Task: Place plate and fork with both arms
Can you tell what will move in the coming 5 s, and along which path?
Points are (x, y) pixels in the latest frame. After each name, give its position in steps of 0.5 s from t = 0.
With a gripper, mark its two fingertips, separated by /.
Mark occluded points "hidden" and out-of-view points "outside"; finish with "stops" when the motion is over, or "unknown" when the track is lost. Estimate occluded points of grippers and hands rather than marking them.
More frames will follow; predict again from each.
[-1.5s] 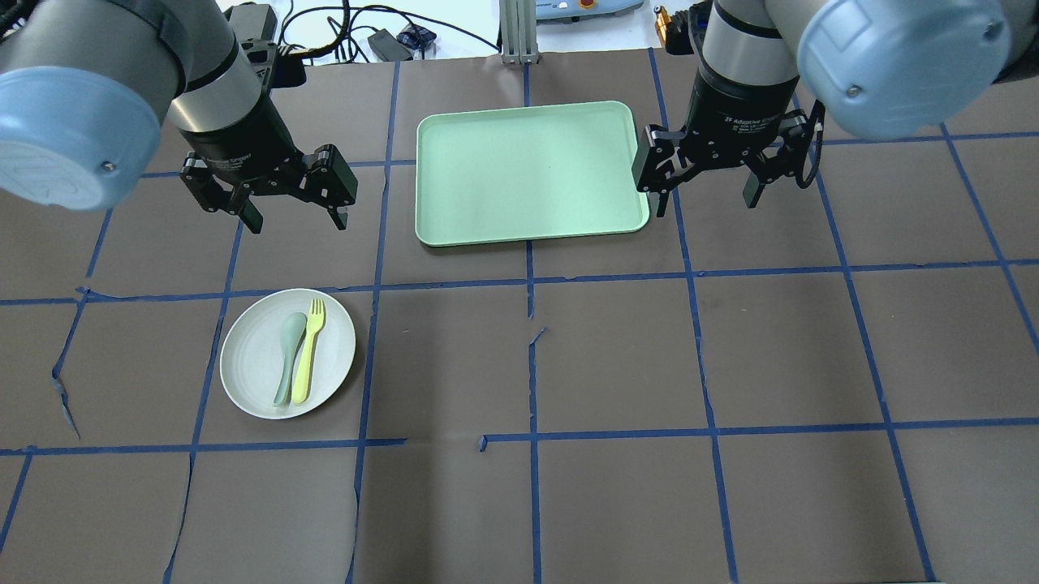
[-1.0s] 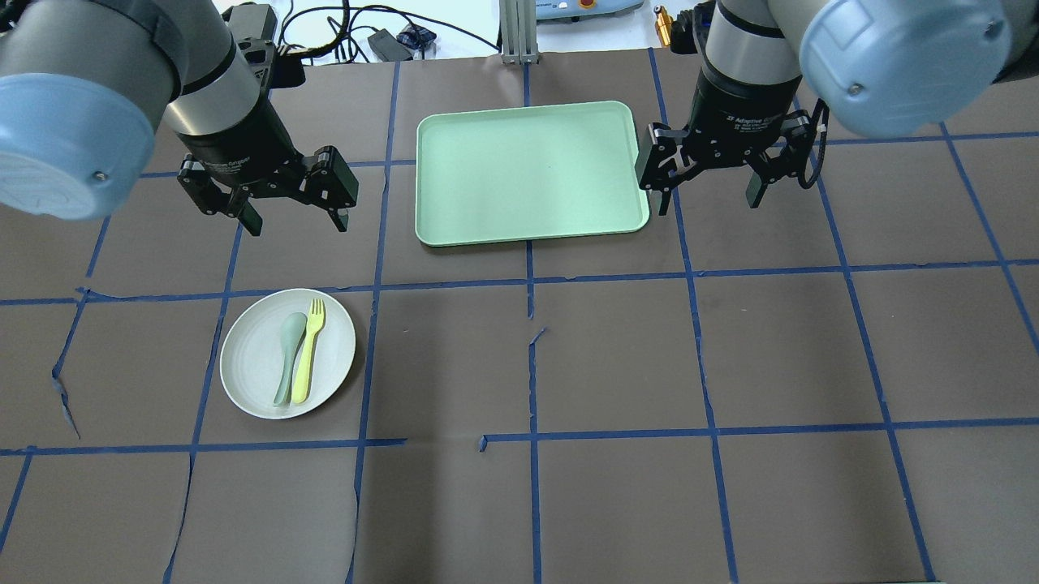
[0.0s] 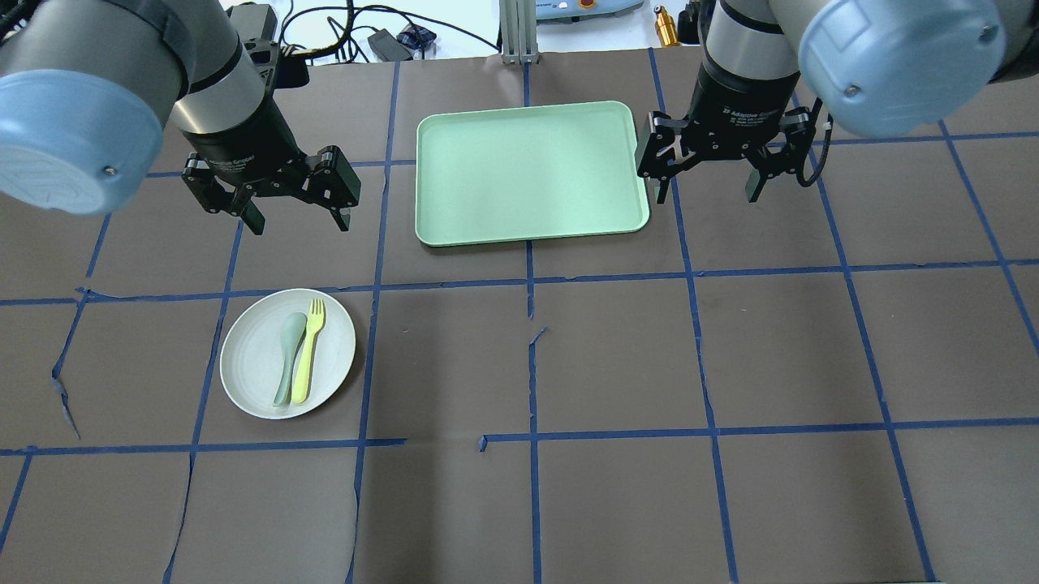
white round plate: (287, 354) (287, 354) (287, 354) (287, 354) (287, 354) (287, 354) (287, 354) (287, 354) (287, 354) (284, 343) (284, 294)
yellow fork: (308, 350) (308, 350) (308, 350) (308, 350) (308, 350) (308, 350) (308, 350) (308, 350) (308, 350) (306, 340) (307, 292)
pale green spoon: (289, 355) (289, 355) (289, 355) (289, 355) (289, 355) (289, 355) (289, 355) (289, 355) (288, 355) (286, 345) (287, 299)
robot's left gripper: (266, 229)/(344, 225) (265, 231)/(343, 226) (265, 229)/(343, 224) (248, 220)/(326, 213) (163, 235)/(235, 217) (148, 298)/(212, 286) (191, 337)/(241, 332) (210, 351)/(249, 349) (223, 354)/(241, 354) (230, 348)/(232, 348) (220, 293)/(222, 292)

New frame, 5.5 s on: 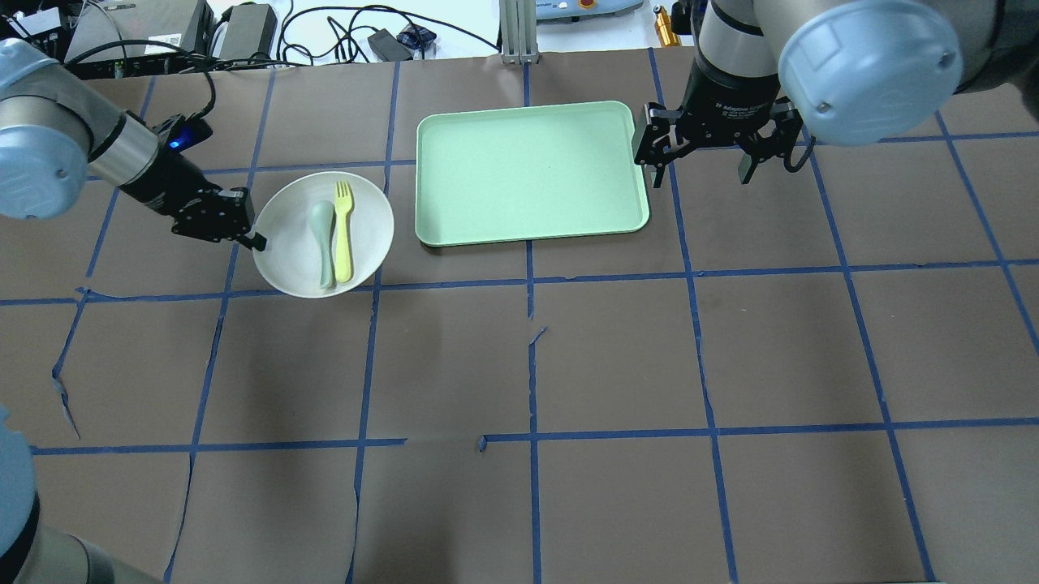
white round plate: (323, 234) (470, 168) (512, 174) (524, 179) stops
yellow fork: (343, 232) (482, 167) (522, 173) (534, 179) stops
pale green spoon: (323, 240) (465, 178) (506, 184) (517, 188) stops
robot's left gripper: (304, 220)/(306, 219) (416, 174)/(418, 173) (459, 184)/(461, 183) (468, 185)/(470, 184) (439, 173)/(472, 167) (374, 172)/(427, 168) (331, 165)/(388, 157) (320, 169)/(379, 162) (322, 184)/(381, 178) stops
robot's right gripper: (660, 180)/(739, 177) (660, 176)/(739, 173) (660, 175)/(739, 172) (659, 171)/(739, 168) (648, 146)/(724, 143) (614, 126)/(680, 124) (575, 132)/(629, 128) (545, 150)/(579, 147) (535, 170)/(562, 168) (534, 177)/(559, 175) (530, 183)/(555, 182)

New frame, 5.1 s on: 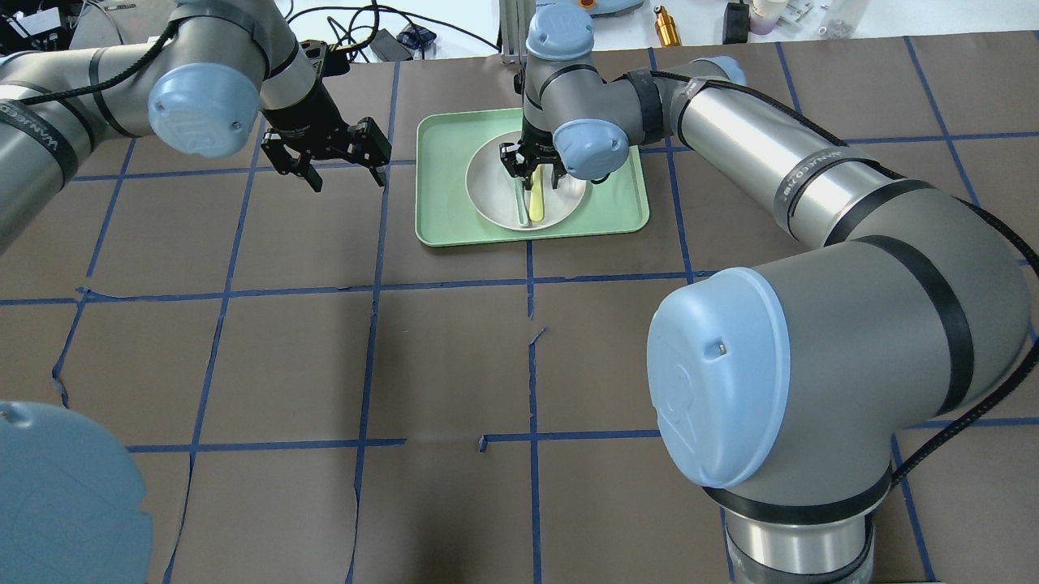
yellow fork: (536, 180) (540, 180) (544, 167) (576, 146) (620, 161) (616, 164) stops
robot's left gripper: (323, 188)/(381, 182) (322, 188)/(380, 182) (320, 186)/(378, 180) (314, 182)/(372, 175) (313, 184)/(372, 177) (314, 187)/(372, 180) (314, 189)/(372, 182) (311, 187)/(371, 180) (284, 195)/(352, 187) (264, 219)/(338, 211) (260, 227)/(336, 220)
robot's right gripper: (530, 184)/(555, 183) (538, 185)/(548, 184) (538, 172)/(548, 172) (580, 133)/(590, 133) (616, 166)/(626, 166) (611, 168)/(621, 167) (610, 170)/(619, 170) (599, 160)/(639, 157) (620, 152)/(684, 145) (655, 161)/(731, 151) (653, 167)/(732, 158)

